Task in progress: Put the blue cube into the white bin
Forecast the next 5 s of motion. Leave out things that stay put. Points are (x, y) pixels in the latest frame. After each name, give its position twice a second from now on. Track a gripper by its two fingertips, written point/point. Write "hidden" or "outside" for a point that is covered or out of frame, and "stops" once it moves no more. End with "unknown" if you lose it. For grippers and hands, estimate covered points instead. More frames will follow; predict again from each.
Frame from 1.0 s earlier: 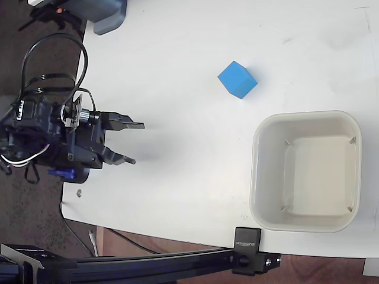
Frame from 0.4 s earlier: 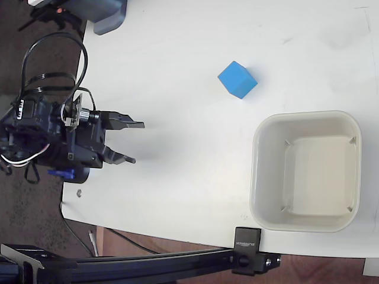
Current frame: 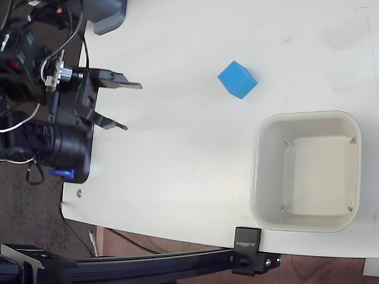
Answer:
blue cube: (237, 80) (237, 80) (237, 80) (237, 80) (239, 79) (238, 80) (234, 85) (236, 83) (222, 82) (228, 124) (262, 156)
black robot gripper: (142, 86)/(127, 128) (185, 56)/(165, 95) (222, 49)/(199, 84) (235, 49)/(211, 81) (245, 55)/(221, 85) (250, 64)/(225, 93) (248, 74)/(226, 100) (247, 73)/(228, 94) (235, 71)/(216, 97) (241, 109)/(225, 143) (273, 139)/(262, 177)

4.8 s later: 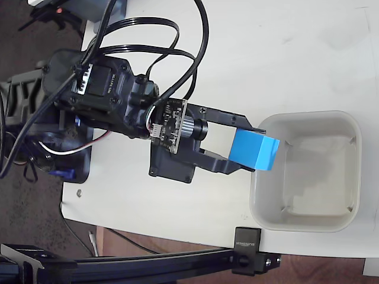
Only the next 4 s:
blue cube: (254, 149) (274, 167) (310, 177) (331, 176) (332, 176) (332, 176) (332, 176) (283, 124) (202, 38)
black robot gripper: (265, 132)/(254, 170) (284, 148)/(273, 188) (298, 161)/(284, 208) (208, 134)/(190, 178) (160, 124)/(148, 162) (145, 123)/(135, 159) stops

